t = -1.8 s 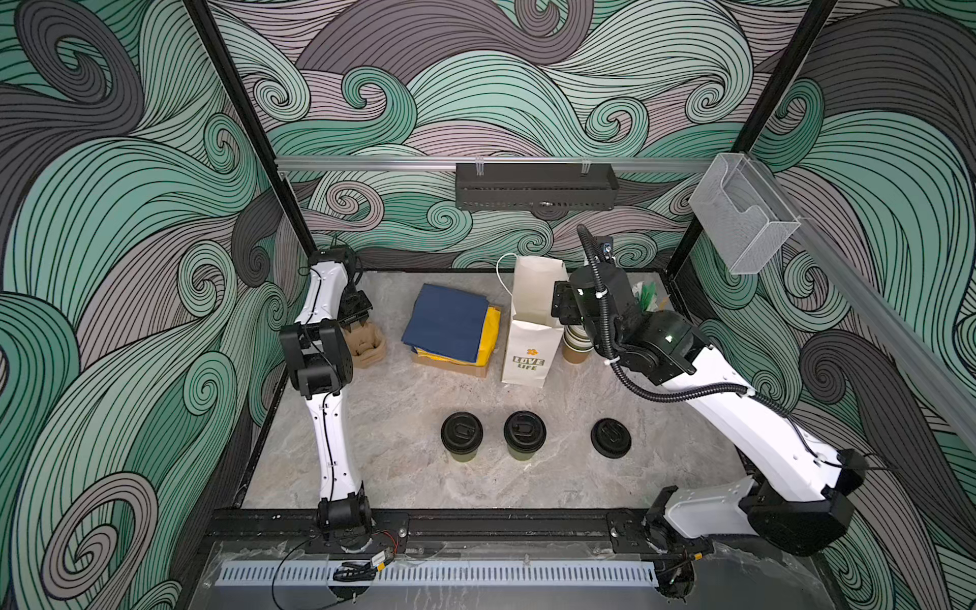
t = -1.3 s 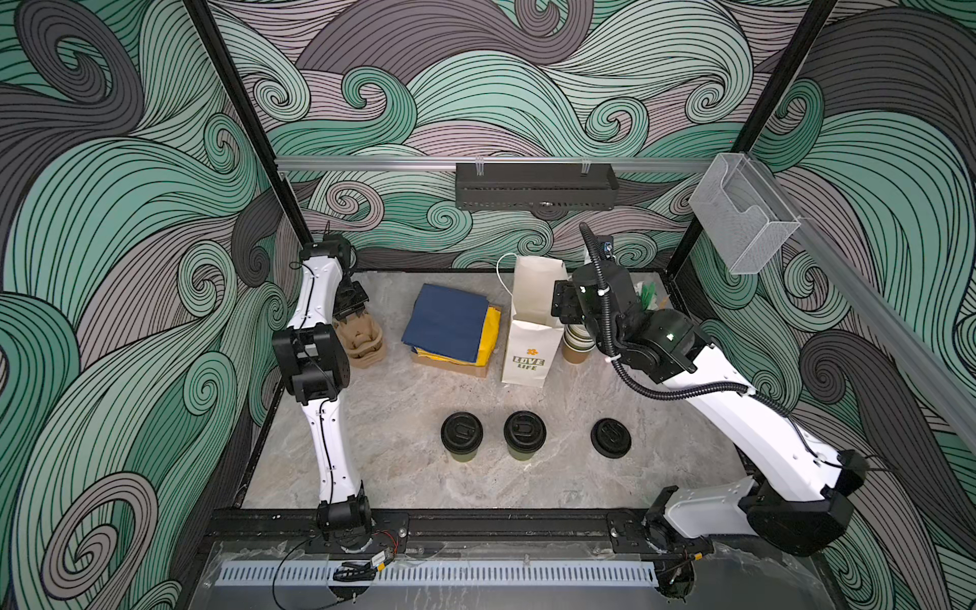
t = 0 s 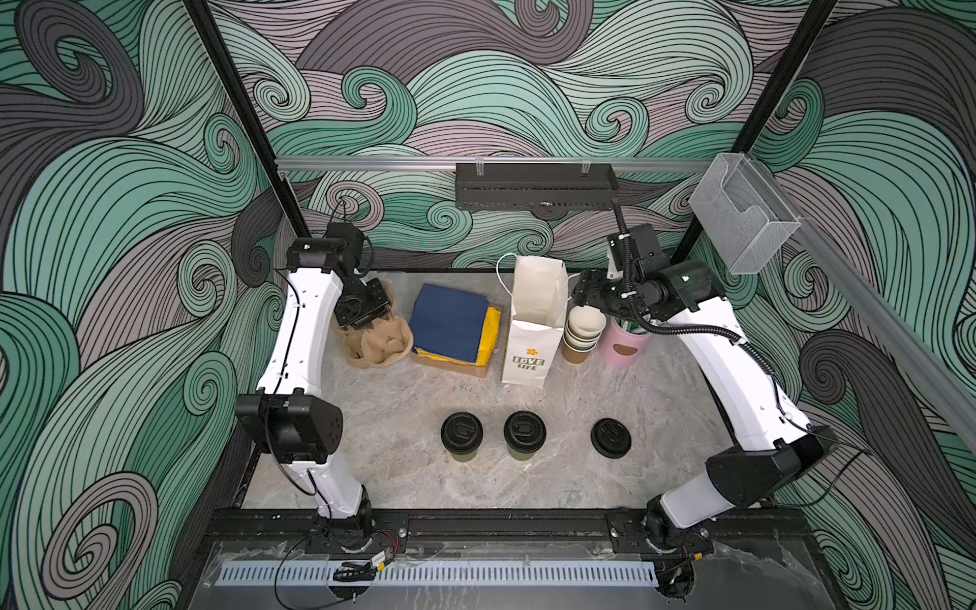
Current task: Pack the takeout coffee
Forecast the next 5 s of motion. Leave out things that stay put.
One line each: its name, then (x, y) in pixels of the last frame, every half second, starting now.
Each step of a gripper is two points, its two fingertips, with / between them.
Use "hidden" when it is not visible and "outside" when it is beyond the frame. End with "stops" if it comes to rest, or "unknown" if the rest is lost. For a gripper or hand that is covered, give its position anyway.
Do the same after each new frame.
brown pulp cup carrier: (374, 326) (432, 315) (489, 308) (508, 301) (523, 295) (534, 290) (535, 288) (534, 289) (531, 300) (528, 312) (526, 322)
white paper bag: (535, 320) (535, 320) (535, 320) (535, 320) (533, 325) (531, 333) (531, 334) (531, 334) (530, 335) (528, 338) (525, 343)
robot's left gripper: (375, 326)/(387, 319) (415, 326)/(428, 320) (480, 308)/(494, 304) (498, 303)/(511, 298) (516, 293)/(528, 288) (527, 291)/(539, 287) (530, 287)/(543, 284) (529, 286)/(541, 284) (526, 297)/(538, 296) (523, 310)/(535, 310) (520, 322)/(532, 322)
robot's right gripper: (574, 293)/(606, 304) (566, 294)/(591, 302) (562, 298)/(576, 301) (561, 303)/(561, 303) (552, 306)/(553, 306) (552, 308)/(568, 312) (589, 299)/(619, 306) (592, 309)/(624, 315) (597, 312)/(630, 319) (599, 321)/(632, 329) (606, 324)/(640, 333)

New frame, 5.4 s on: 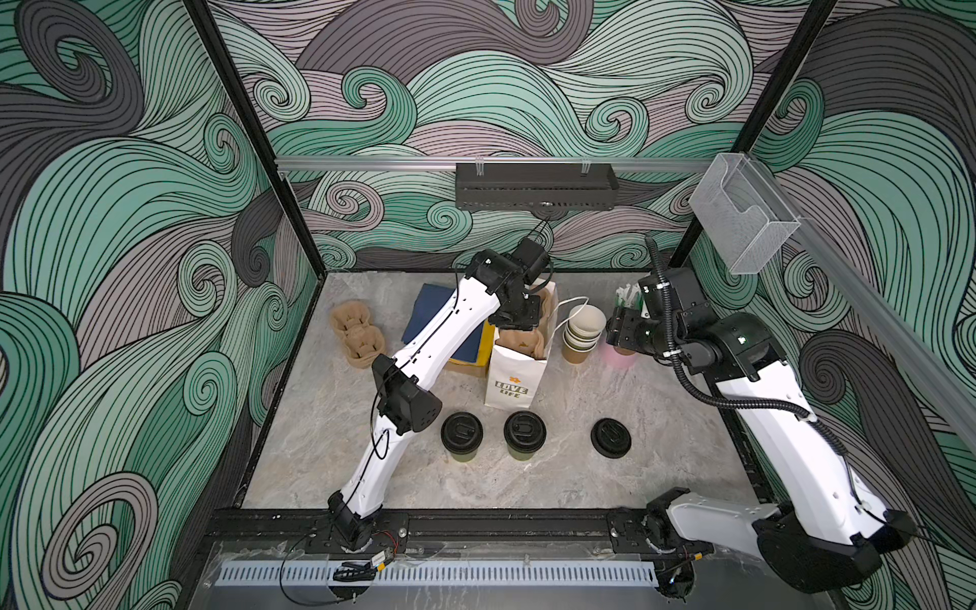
brown pulp cup carrier: (523, 325) (521, 333) (516, 338) (516, 340) (521, 342) (522, 344) (522, 345) (525, 341) (528, 338) stops
white paper bag: (522, 345) (520, 345) (517, 345) (517, 345) (521, 345) (523, 343) (523, 342) (527, 338) (531, 335) stops
robot's left gripper: (517, 327)/(529, 327) (516, 331)/(528, 333) (513, 331)/(525, 334) (513, 332)/(526, 335) (516, 318)/(544, 322) (504, 279)/(543, 280) (462, 300)/(502, 292) (474, 300)/(501, 291) (485, 291)/(502, 286) (506, 285)/(508, 284) (515, 287)/(516, 287)
robot's right gripper: (608, 325)/(642, 334) (611, 327)/(645, 336) (616, 327)/(650, 337) (620, 329)/(655, 340) (620, 330)/(655, 341) (589, 320)/(625, 329) (550, 329)/(577, 333) (550, 324)/(556, 325) (557, 308)/(558, 308) (557, 301)/(558, 301) (564, 301)/(565, 301)

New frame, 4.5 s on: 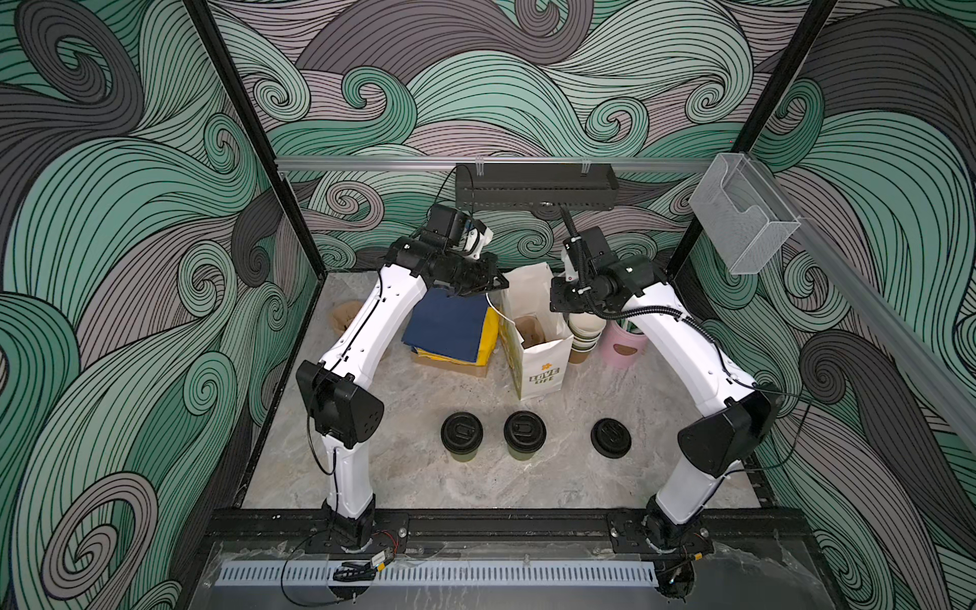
brown pulp cup carrier: (531, 334) (533, 335) (535, 337) (539, 338) (544, 339) (549, 341) (551, 345) (552, 346) (549, 346) (551, 348) hidden
white paper bag: (534, 331) (537, 332) (540, 334) (544, 336) (548, 339) stops
robot's left gripper: (506, 285)/(508, 284) (515, 287)/(516, 287) (518, 286)/(519, 286) (508, 296)/(521, 290) (506, 300)/(514, 297) (513, 306)/(514, 305) stops
robot's right gripper: (557, 301)/(558, 301) (564, 301)/(565, 301) (564, 308)/(565, 308) (567, 318)/(573, 318) (578, 300)/(605, 301) (545, 321)/(558, 321) (541, 338)/(550, 339) (536, 333)/(550, 336) (543, 324)/(557, 327) (540, 338)/(549, 339) (543, 343)/(552, 344)

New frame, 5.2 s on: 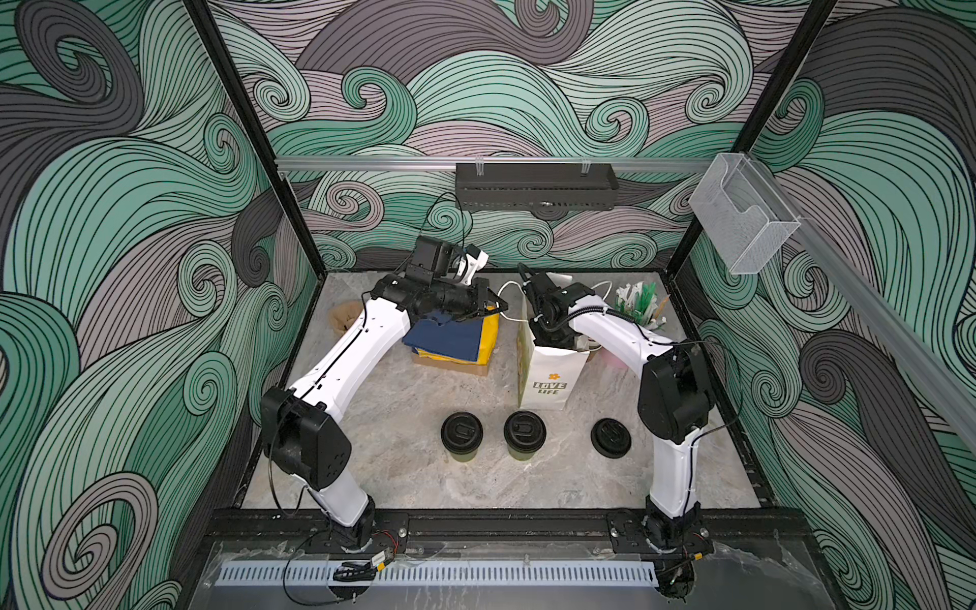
robot's left gripper: (505, 307)/(506, 307) (504, 308)/(505, 308) (504, 308)/(505, 308) (503, 308)/(504, 307) (502, 309)/(511, 306) (498, 305)/(518, 297) (497, 295)/(513, 288) (507, 292)/(513, 290) (510, 290)/(511, 289) (493, 293)/(513, 285) (441, 303)/(469, 290)
robot's right gripper: (541, 345)/(550, 346) (537, 351)/(546, 352) (532, 344)/(546, 345) (535, 333)/(550, 334) (551, 296)/(573, 296) (579, 332)/(607, 333) (577, 326)/(596, 326) (579, 315)/(580, 315) (564, 308)/(564, 308) (568, 306)/(589, 306) (535, 371)/(558, 360)

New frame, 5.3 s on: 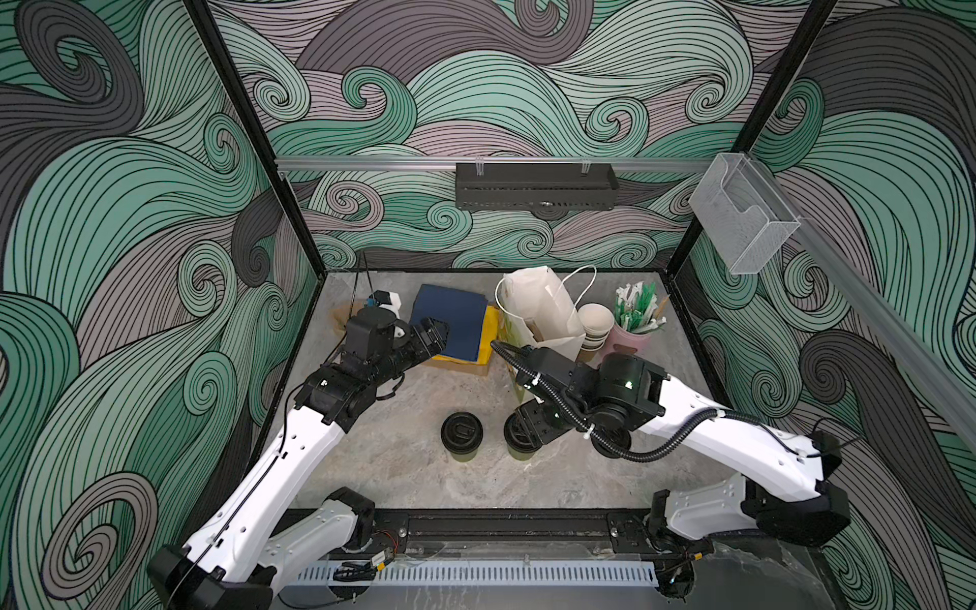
green coffee cup with black lid: (525, 435) (525, 435) (525, 435) (525, 435) (525, 435) (523, 438) (546, 438) (569, 406) (566, 340) (564, 317) (564, 307)
robot's left gripper: (421, 340)/(448, 325) (413, 353)/(439, 337) (418, 345)/(444, 329) (419, 346)/(445, 330) (421, 346)/(447, 331) (422, 346)/(448, 331) (434, 330)/(460, 316) (469, 297)/(494, 282) (494, 307)/(510, 297) (512, 301)/(514, 300) (539, 315)/(540, 315)
robot's right gripper: (520, 425)/(546, 411) (511, 435)/(550, 424) (509, 435)/(547, 424) (508, 436)/(543, 427) (509, 436)/(542, 429) (510, 435)/(539, 429) (534, 436)/(565, 429) (566, 410)/(597, 403) (570, 332)/(600, 330) (563, 297)/(593, 297) (559, 299)/(589, 297)

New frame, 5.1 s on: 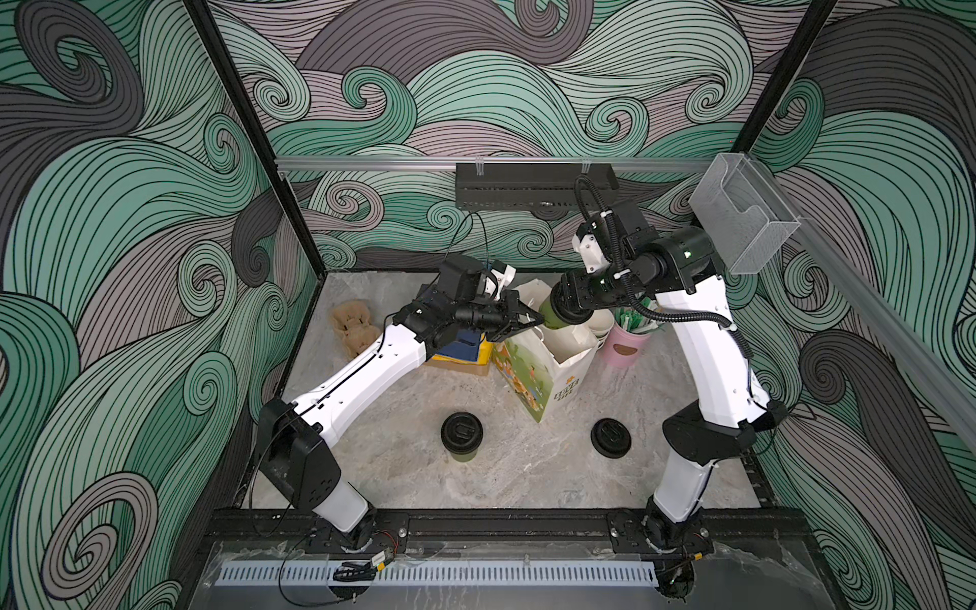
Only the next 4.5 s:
green coffee cup with black lid: (564, 305) (563, 315) (557, 327) (551, 336) (552, 343) (551, 345) (552, 348) stops
robot's left gripper: (542, 320)/(543, 319) (517, 324)/(527, 317) (508, 329)/(513, 326) (499, 318)/(500, 318) (504, 321)/(505, 320) stops
robot's right gripper: (560, 300)/(589, 298) (557, 318)/(586, 312) (547, 329)/(574, 321) (538, 341)/(565, 333) (538, 344)/(565, 337) (537, 347)/(564, 337) (539, 353)/(564, 343) (536, 358)/(561, 348) (536, 363)/(560, 353) (536, 367)/(560, 358)

